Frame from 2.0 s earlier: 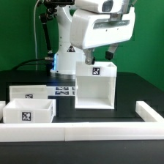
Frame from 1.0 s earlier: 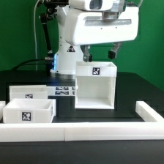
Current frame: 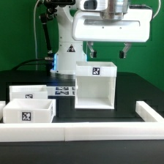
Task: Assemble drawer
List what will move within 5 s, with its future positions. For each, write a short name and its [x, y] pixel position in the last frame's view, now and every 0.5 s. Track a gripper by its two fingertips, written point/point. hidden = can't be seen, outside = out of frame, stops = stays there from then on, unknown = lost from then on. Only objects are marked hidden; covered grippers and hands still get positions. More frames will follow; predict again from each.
white drawer housing: [96, 85] [96, 85] [96, 85] [96, 85] [97, 86] [97, 86] [100, 88] [106, 95] [112, 98] [112, 97] [114, 95]
gripper: [96, 57]/[120, 57] [98, 59]/[121, 59] [103, 66]/[125, 66] [106, 69]/[122, 68] [113, 69]/[115, 68] [114, 69]/[115, 69] [117, 71]/[119, 71] [126, 76]/[127, 76] [132, 79]/[134, 78] [133, 78]/[135, 78] [138, 78]/[140, 78]

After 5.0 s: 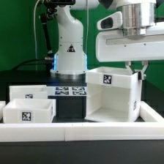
white drawer housing: [114, 95] [115, 94] [118, 94] [125, 96] [131, 99] stops
gripper: [138, 78]/[140, 78] [136, 78]/[138, 79] [133, 79]/[134, 79] [139, 83]/[140, 83] [146, 87]/[147, 87] [144, 86]/[150, 88] [134, 77]/[153, 78] [119, 64]/[145, 60] [108, 66]/[139, 62] [102, 67]/[133, 63] [65, 75]/[94, 72]

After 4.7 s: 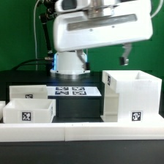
white drawer with knob: [29, 112] [29, 112] [29, 112] [29, 112] [29, 112] [29, 112] [29, 112] [27, 112] [32, 112] [36, 112] [40, 112]
gripper: [85, 70]/[115, 66] [52, 80]/[81, 78] [46, 85]/[75, 82] [41, 98]/[69, 96] [37, 105]/[65, 104] [37, 113]/[63, 113] [38, 114]/[62, 114] [48, 114]/[52, 114] [49, 114]/[51, 114] [52, 113]/[54, 112] [51, 110]/[52, 110]

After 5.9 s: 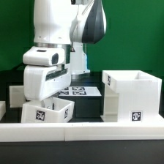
white drawer with knob: [48, 112] [53, 113] [56, 113] [55, 112] [53, 110] [73, 112] [81, 112] [88, 113] [93, 115] [96, 116] [97, 116]
gripper: [50, 110]/[51, 109] [55, 109]/[55, 108] [53, 108]/[53, 108] [47, 107]/[47, 106] [49, 107]/[49, 107] [61, 110]/[60, 110] [64, 111]/[64, 110] [79, 112]/[78, 112] [81, 113]/[81, 112] [84, 113]/[83, 112] [84, 113]/[84, 113]

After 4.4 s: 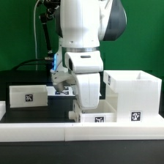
white drawer with knob: [95, 116] [96, 116] [97, 116] [99, 116] [100, 116] [102, 116] [105, 116] stops
gripper: [83, 113]/[82, 113] [84, 113]/[84, 113] [86, 113]/[85, 113] [89, 113]/[88, 113] [88, 113]/[87, 113] [91, 113]/[91, 113] [93, 113]/[92, 112] [94, 115]/[90, 106] [96, 101]/[92, 92] [82, 104]/[77, 95] [79, 108]/[75, 98]

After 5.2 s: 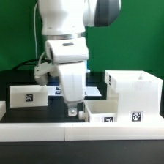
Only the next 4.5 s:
white drawer with knob: [105, 116] [105, 116] [107, 116] [112, 116] [125, 116] [128, 115] stops
gripper: [72, 113]/[67, 103] [70, 121]/[66, 109] [87, 120]/[83, 108] [90, 121]/[86, 108] [105, 121]/[98, 108] [95, 122]/[90, 109] [62, 117]/[62, 104] [49, 104]/[53, 94] [44, 105]/[56, 94] [33, 97]/[53, 89]

